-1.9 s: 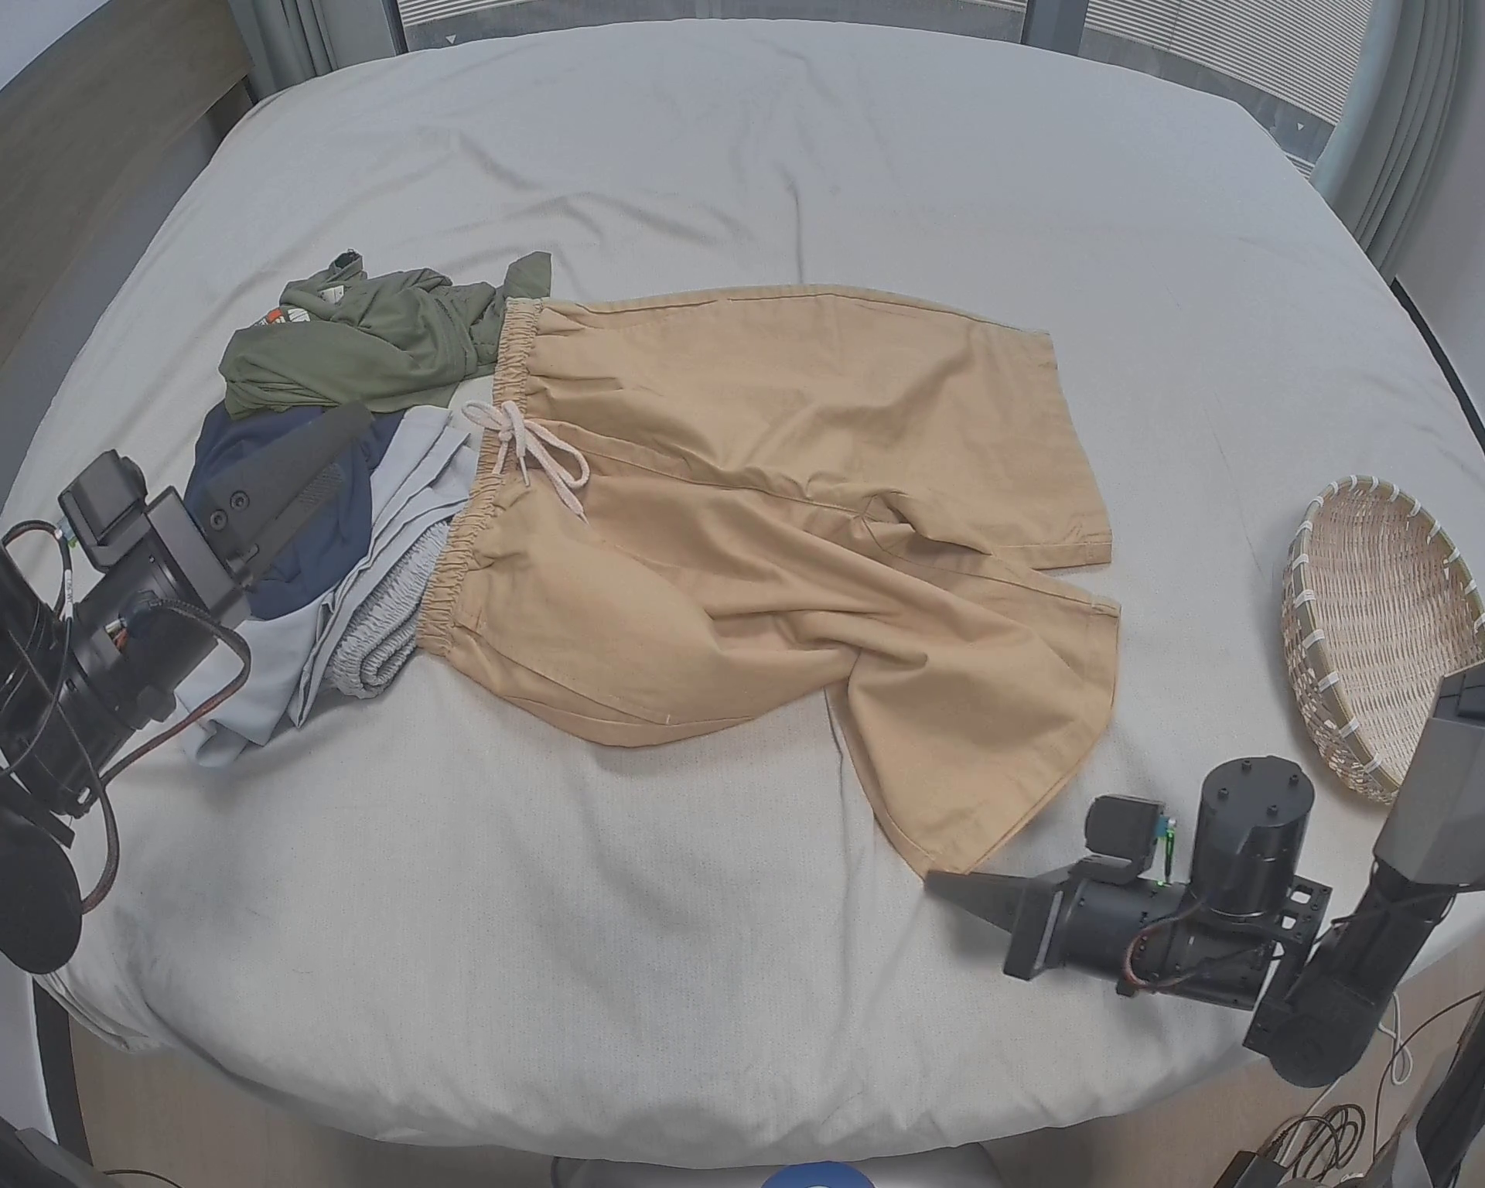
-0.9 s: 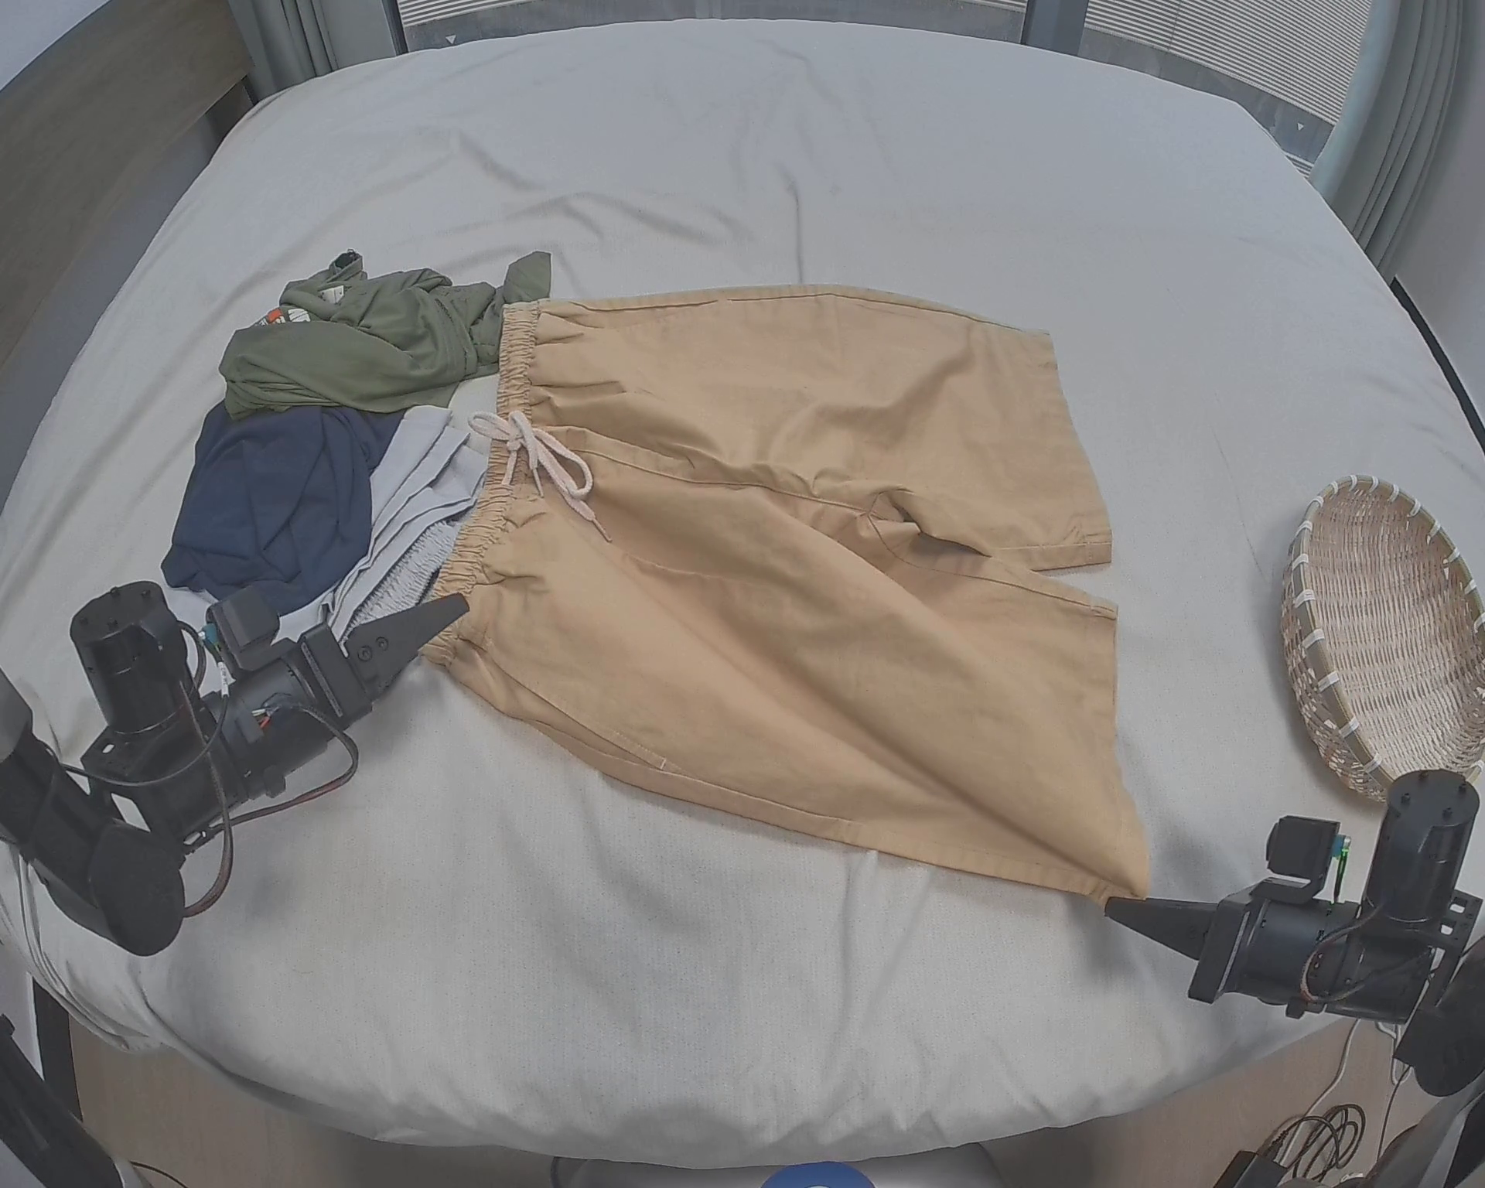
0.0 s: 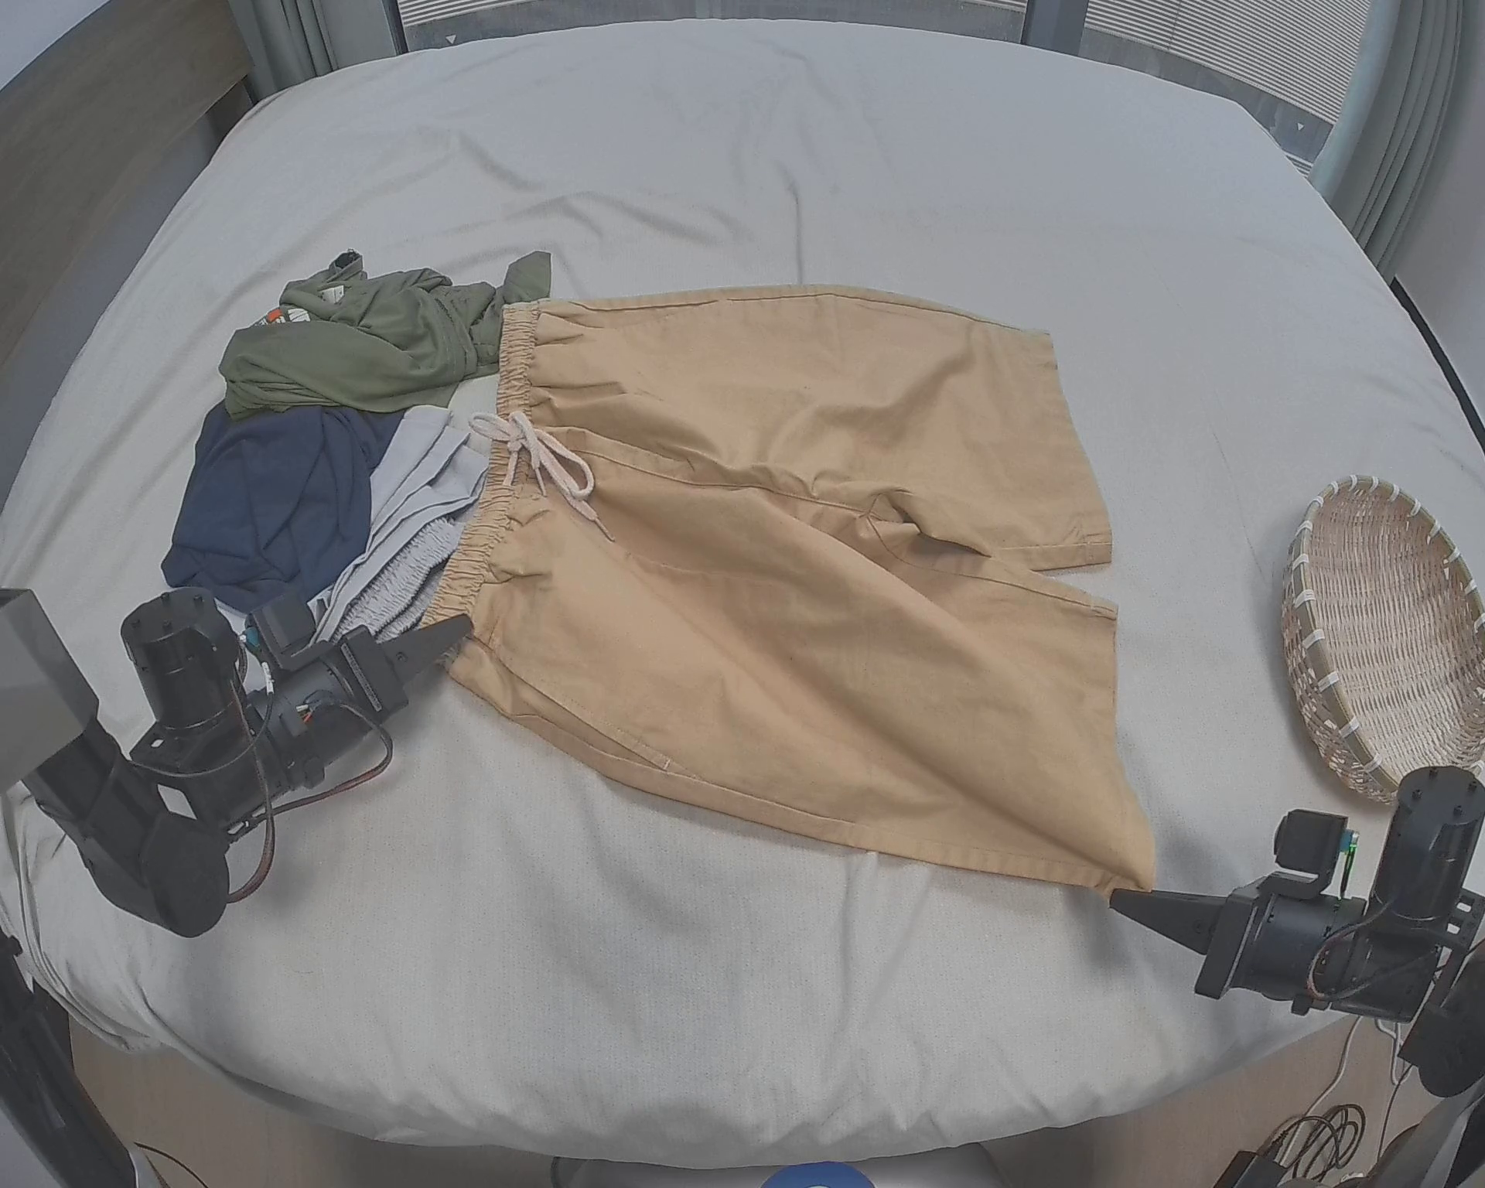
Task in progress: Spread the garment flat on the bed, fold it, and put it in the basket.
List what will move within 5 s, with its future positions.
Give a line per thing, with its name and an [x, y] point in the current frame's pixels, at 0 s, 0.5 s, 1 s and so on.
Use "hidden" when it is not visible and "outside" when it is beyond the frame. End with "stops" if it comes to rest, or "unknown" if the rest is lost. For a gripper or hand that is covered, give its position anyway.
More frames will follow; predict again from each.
tan drawstring shorts: [805, 568] [798, 596] [801, 654] [806, 685] [803, 680] [796, 657] [821, 499] [817, 488] [812, 478] [798, 475] [780, 471]
robot's left gripper: [431, 641] [397, 721] [365, 806] [362, 885] [366, 898] [340, 805] [312, 571] [329, 465] [344, 468] [353, 455] [343, 465]
robot's right gripper: [1150, 902] [1153, 930] [1176, 995] [1192, 1011] [1209, 1020] [1238, 882] [1295, 430] [1239, 330] [1237, 357] [1178, 333] [1096, 317]

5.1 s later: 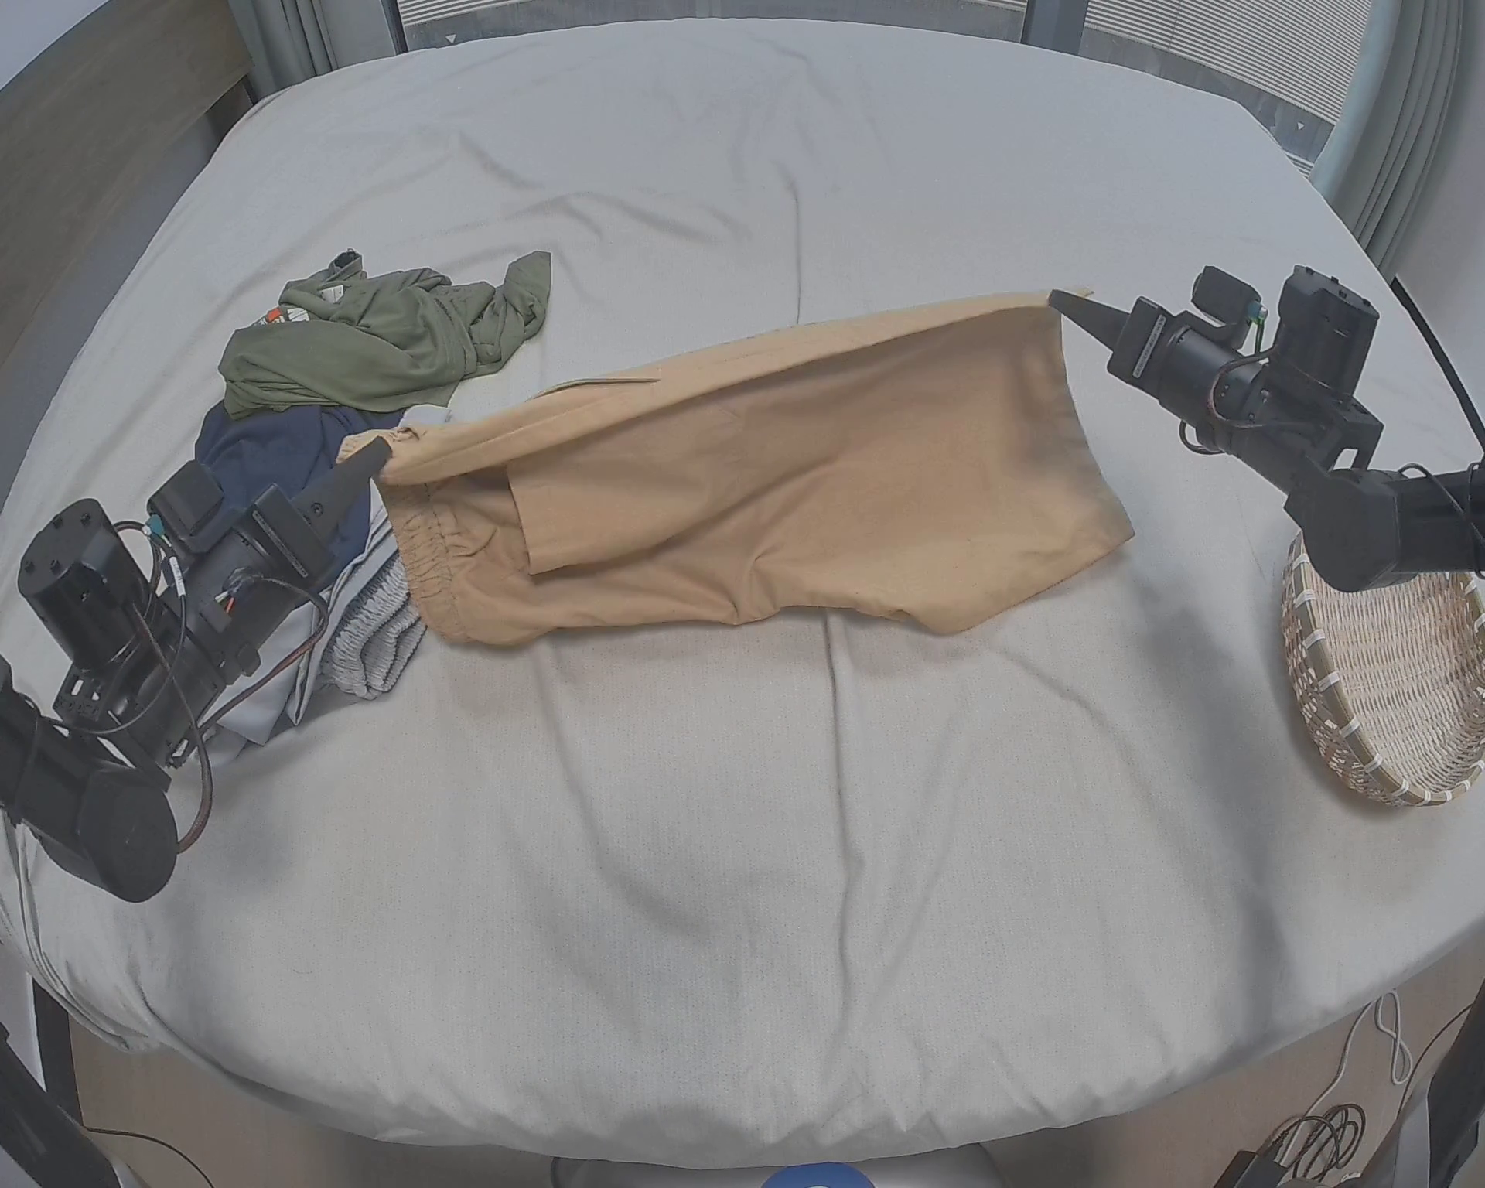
tan drawstring shorts: [775, 473] [763, 485] [763, 485] [763, 485] [772, 490] [806, 511] [840, 532] [860, 544] [863, 545] [846, 551] [780, 574]
robot's left gripper: [347, 471] [360, 459] [320, 546] [303, 612] [301, 609] [305, 618] [340, 633] [436, 649] [488, 636] [548, 621] [558, 614]
robot's right gripper: [1087, 312] [1087, 313] [1111, 504] [1111, 587] [1064, 535] [1083, 559] [1207, 582] [1210, 619] [1248, 657] [1317, 668] [1340, 669]

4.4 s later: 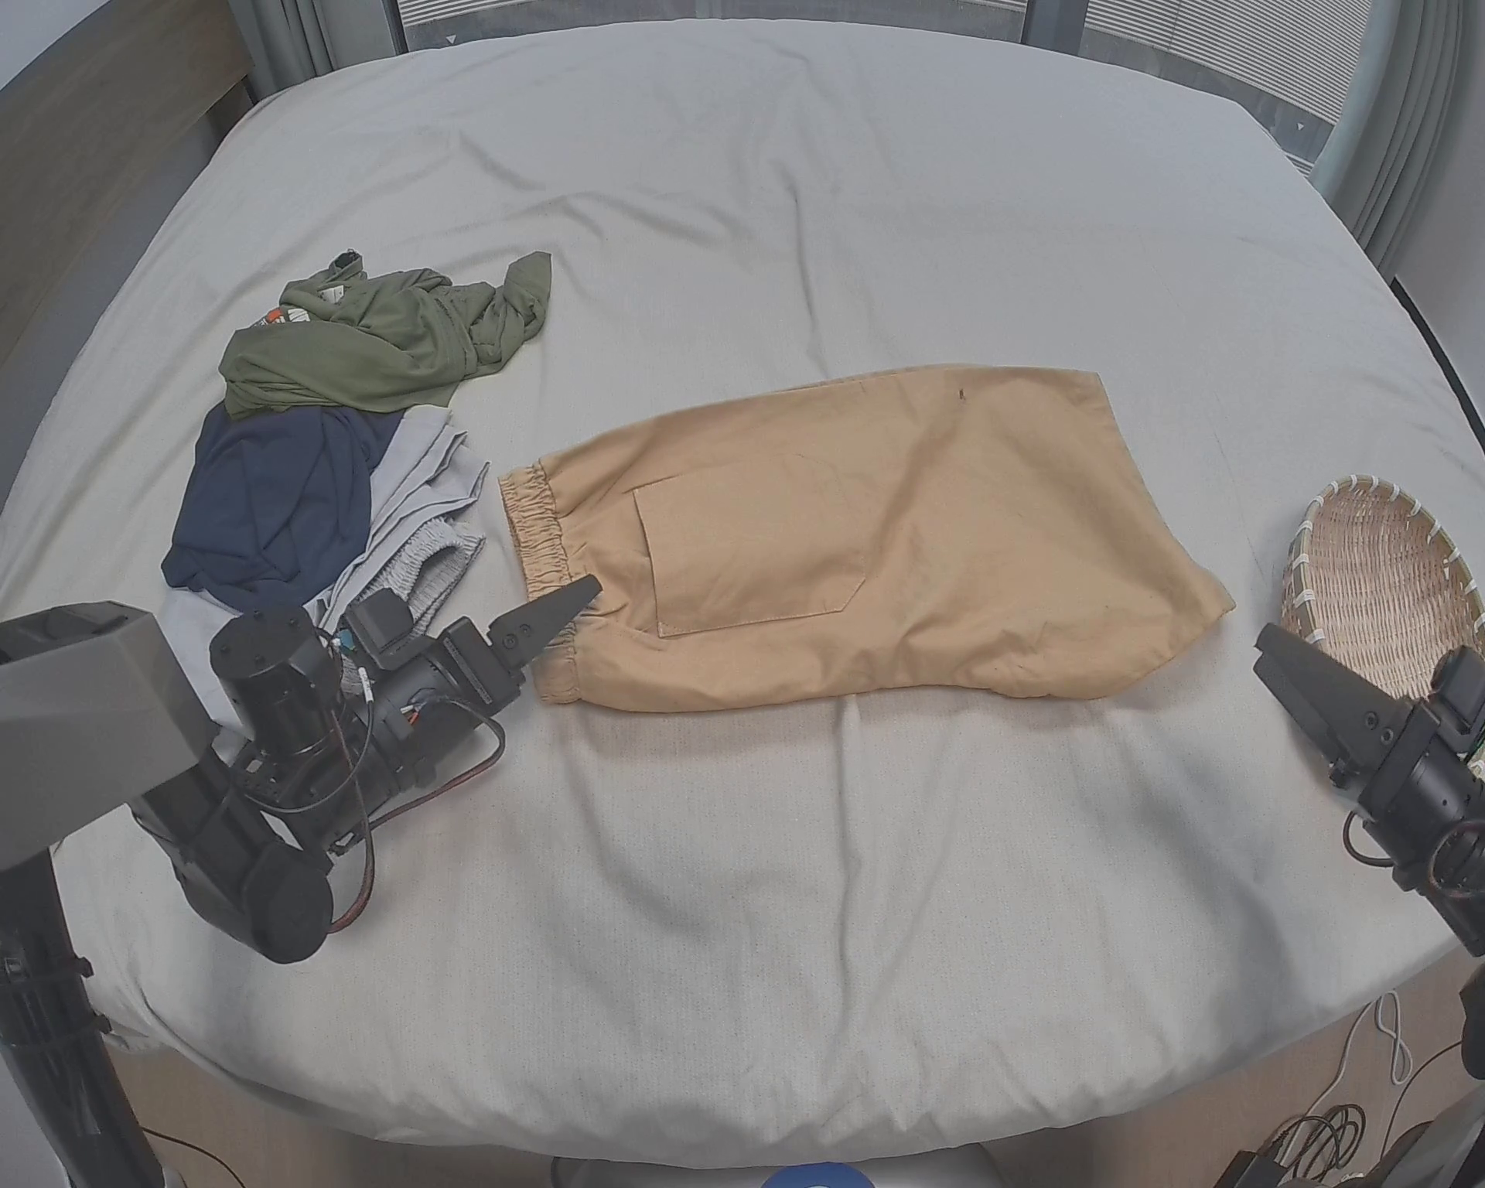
tan drawstring shorts: [863, 545] [798, 568] [732, 590] [658, 608] [677, 617] [743, 603] [776, 606] [801, 614] stops
robot's left gripper: [536, 624] [561, 617] [471, 603] [257, 608] [337, 592] [557, 493] [766, 480] [806, 550] [723, 595] [422, 572] [264, 604]
robot's right gripper: [1299, 674] [1339, 663] [1339, 689] [1349, 692] [1357, 690] [1374, 702] [1394, 705] [1395, 710] [1284, 746] [1122, 733] [1017, 747]

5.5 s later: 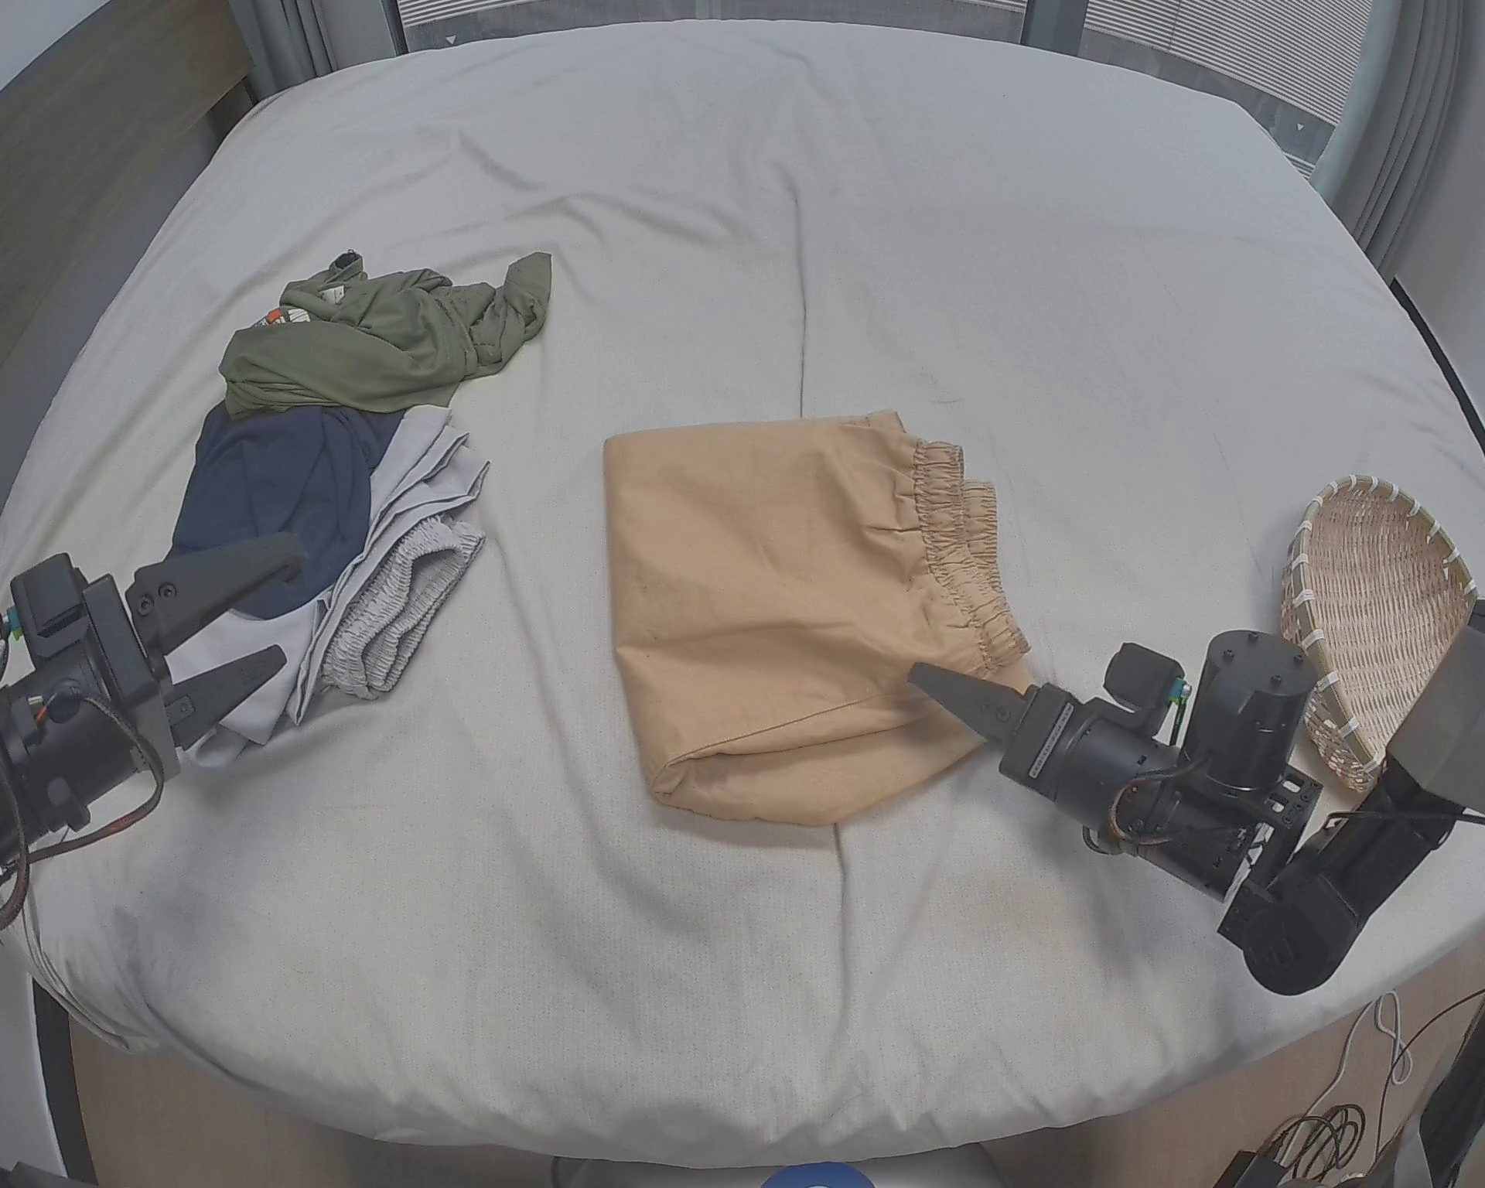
tan drawstring shorts: [810, 617] [848, 591] [887, 565] [976, 521] [1141, 448] [1295, 387] [1391, 388] [1439, 464] [1420, 586] [1411, 642] [1412, 660]
robot's left gripper: [242, 621] [222, 647] [215, 665] [220, 678] [223, 696] [235, 723] [249, 740] [255, 748] [257, 752] [258, 757] [261, 764]
robot's right gripper: [982, 706] [938, 642] [961, 573] [1084, 396] [1238, 287] [1395, 309] [1483, 313] outside outside outside outside

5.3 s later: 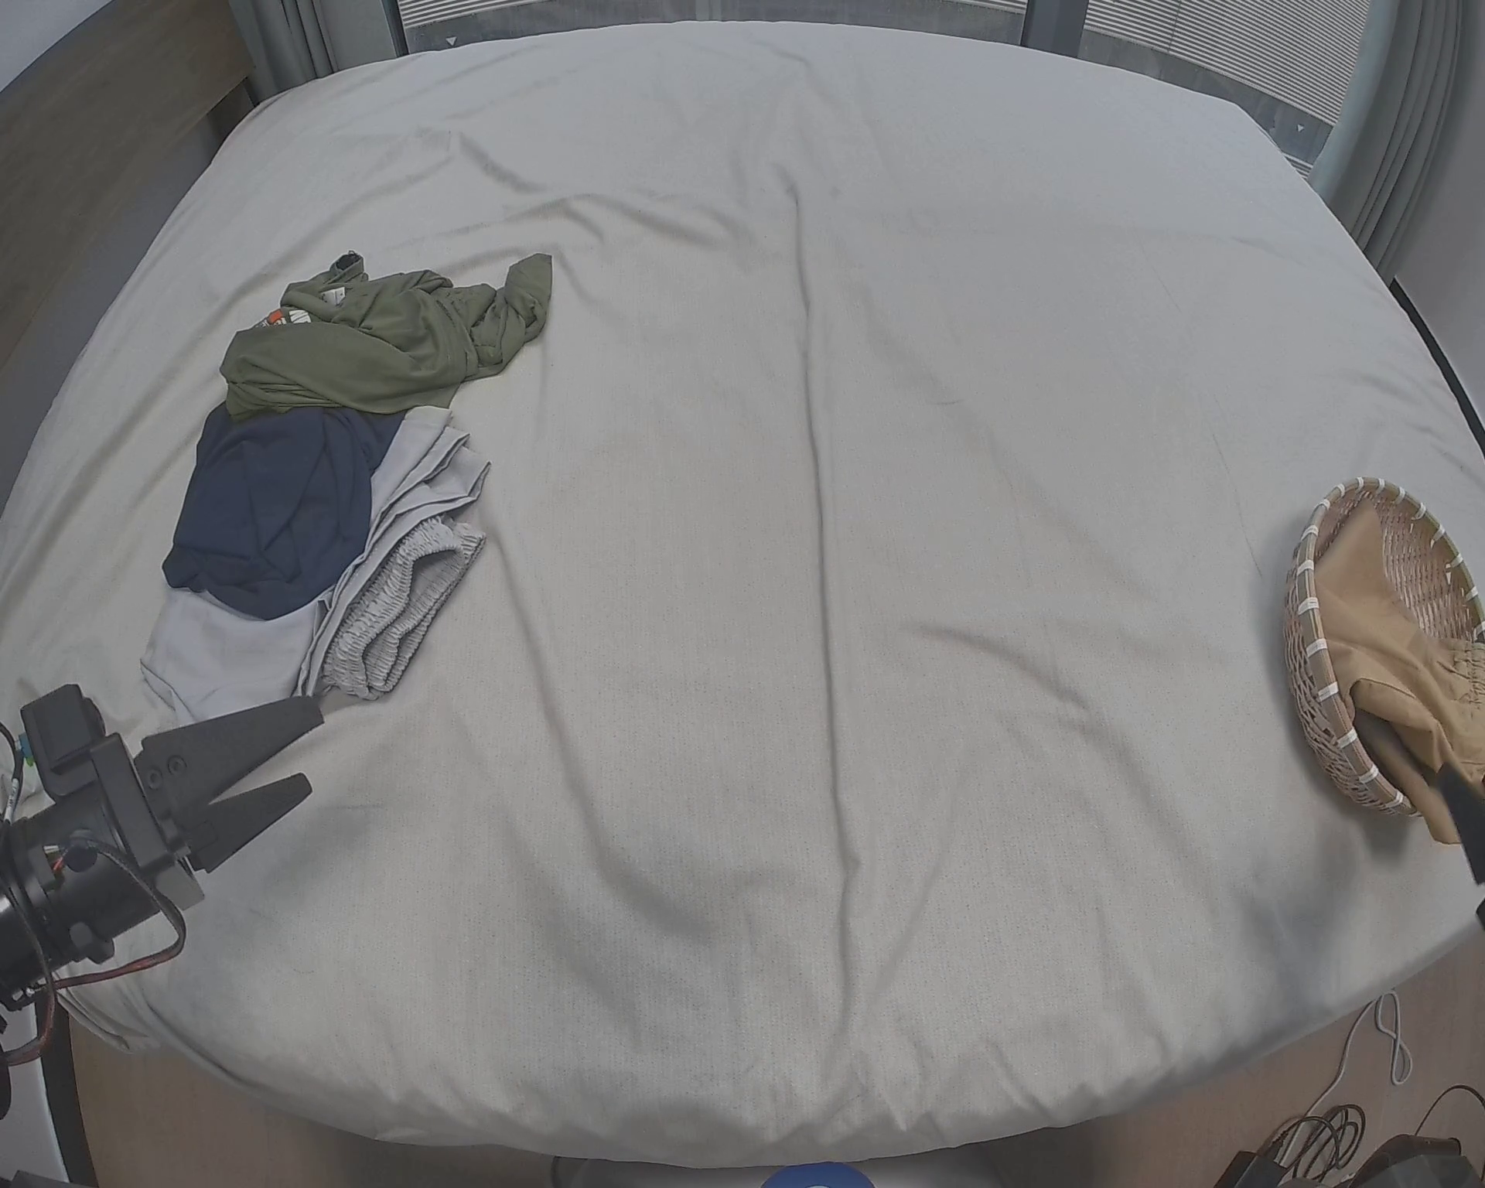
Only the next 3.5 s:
robot's left gripper: [262, 767] [262, 771] [242, 794] [188, 925] [175, 1049] [171, 1113] [89, 1041] [107, 1056]
robot's right gripper: outside [1458, 915] [1439, 1087] [1400, 1072] [1438, 1007] [1457, 983] [1470, 972] [1455, 987]

